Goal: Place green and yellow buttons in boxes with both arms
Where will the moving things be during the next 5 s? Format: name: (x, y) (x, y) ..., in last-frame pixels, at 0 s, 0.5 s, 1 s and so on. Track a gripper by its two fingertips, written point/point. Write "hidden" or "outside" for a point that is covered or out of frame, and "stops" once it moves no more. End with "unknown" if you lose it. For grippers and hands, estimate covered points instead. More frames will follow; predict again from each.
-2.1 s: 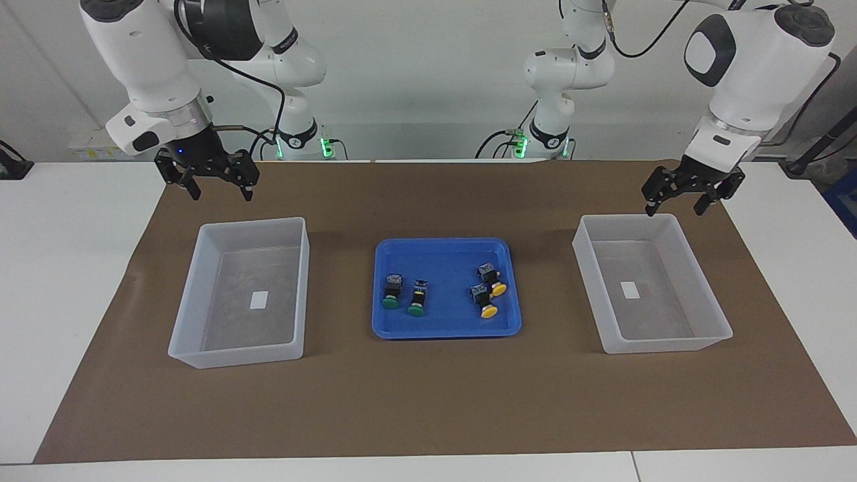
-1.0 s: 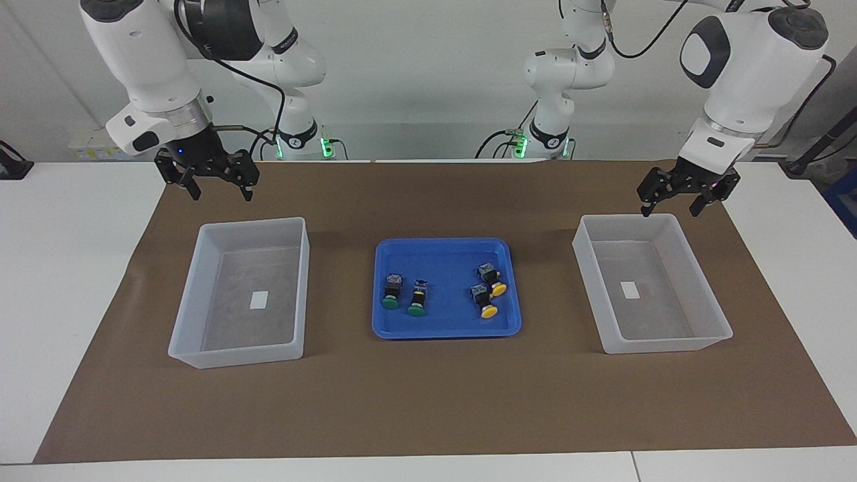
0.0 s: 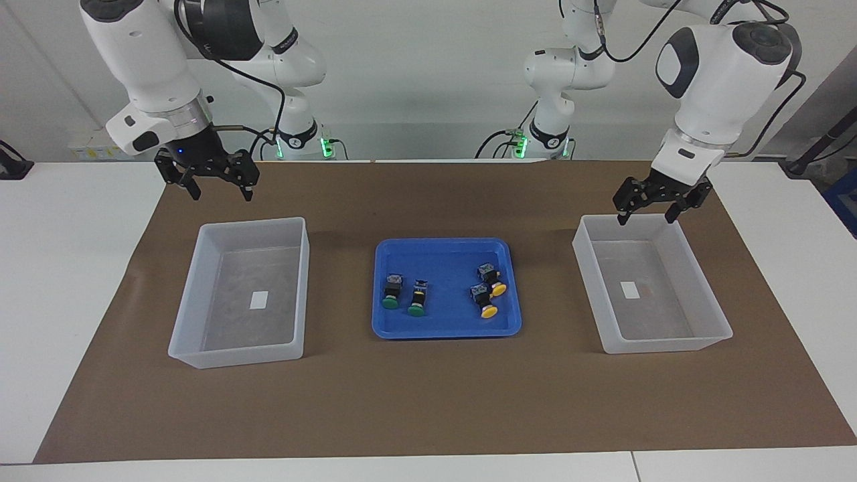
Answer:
yellow push button: (491, 278) (491, 278) (491, 278) (491, 278) (491, 278) (491, 278) (491, 278) (489, 280) (488, 283) (497, 284) (537, 286)
robot's left gripper: (625, 222)/(669, 219) (585, 245)/(627, 240) (546, 257)/(585, 251) (512, 261)/(549, 255) (484, 278)/(519, 272) (475, 286)/(509, 278) (471, 283)/(504, 276) (472, 282)/(497, 276) (476, 282)/(491, 278) (481, 283)/(497, 279) (518, 283)/(535, 277)

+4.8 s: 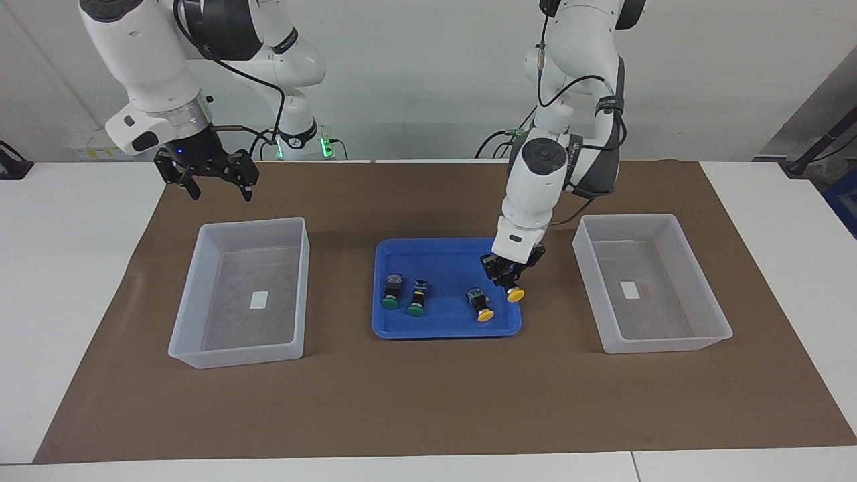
yellow push button: (510, 285) (579, 288) (660, 292) (654, 300) (631, 305) stops
robot's left gripper: (496, 284)/(512, 278) (568, 284)/(586, 279) (644, 285)/(663, 282) (629, 297)/(647, 295) (619, 299)/(636, 298) (620, 295)/(657, 292) (606, 283)/(648, 282) (542, 285)/(580, 280) (499, 294)/(533, 284) (479, 303)/(509, 291) (470, 307)/(496, 297)
robot's right gripper: (199, 196)/(247, 197) (199, 196)/(247, 197) (199, 196)/(247, 197) (199, 196)/(247, 197) (199, 196)/(247, 197) (260, 219)/(307, 220) (345, 258)/(388, 260) (369, 275)/(410, 278) (397, 289)/(434, 294) (410, 294)/(440, 298) (418, 297)/(430, 298)

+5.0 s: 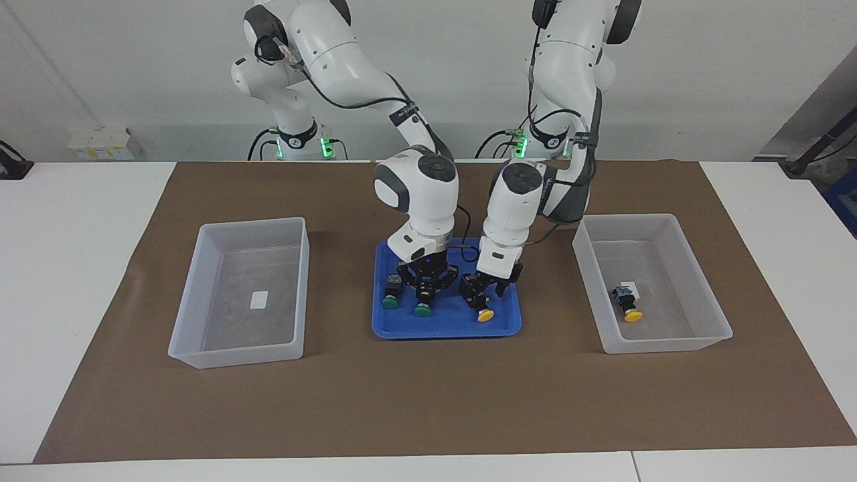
yellow push button: (479, 304) (479, 304) (481, 306) (499, 308) (571, 306) (650, 302) (666, 299) (661, 301) stops
green push button: (424, 299) (412, 300) (313, 290) (266, 297) (261, 314) (266, 324) stops
robot's left gripper: (470, 307)/(496, 298) (473, 309)/(488, 303) (474, 309)/(487, 304) (485, 309)/(499, 303) (557, 309)/(572, 303) (651, 299)/(669, 296) (662, 298)/(680, 296) (655, 295)/(673, 293) (664, 286)/(700, 284) (650, 262)/(691, 264) (653, 239)/(698, 241)
robot's right gripper: (418, 297)/(430, 298) (372, 286)/(386, 289) (296, 279)/(311, 280) (253, 290)/(267, 289) (253, 310)/(267, 308) (258, 322)/(272, 320) (231, 312)/(275, 307) (259, 278)/(304, 276) (329, 269)/(371, 270) (366, 275)/(405, 280) (379, 282)/(417, 288)

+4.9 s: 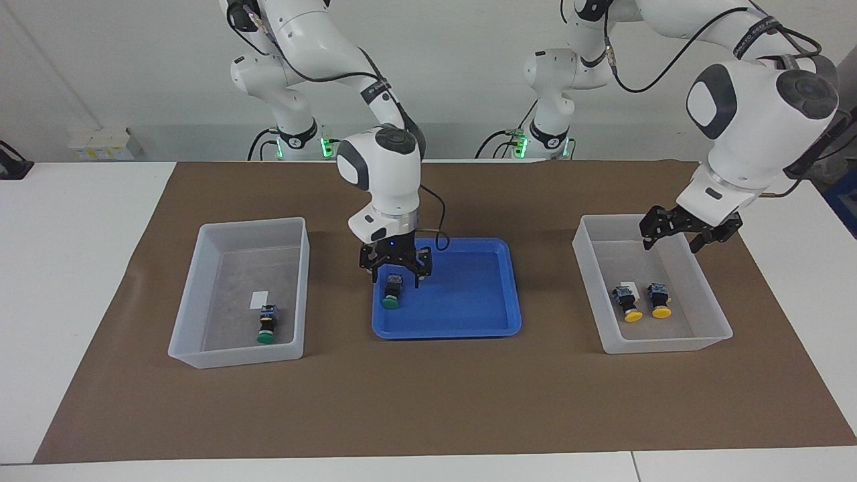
green push button: (392, 292) (392, 292) (392, 292) (397, 293) (385, 292) (329, 290) (266, 295) (246, 303) (240, 314) (231, 328) (234, 331)
robot's left gripper: (649, 247)/(692, 249) (647, 231)/(694, 231) (635, 228)/(680, 229) (639, 226)/(683, 227) stops
robot's right gripper: (375, 281)/(414, 286) (386, 283)/(422, 290) (383, 282)/(418, 290) (392, 287)/(409, 291) (392, 285)/(408, 288) (312, 281)/(331, 284) (247, 285)/(266, 283) (239, 303)/(258, 300) (222, 316)/(241, 314) (222, 324)/(240, 322) (201, 321)/(244, 318)

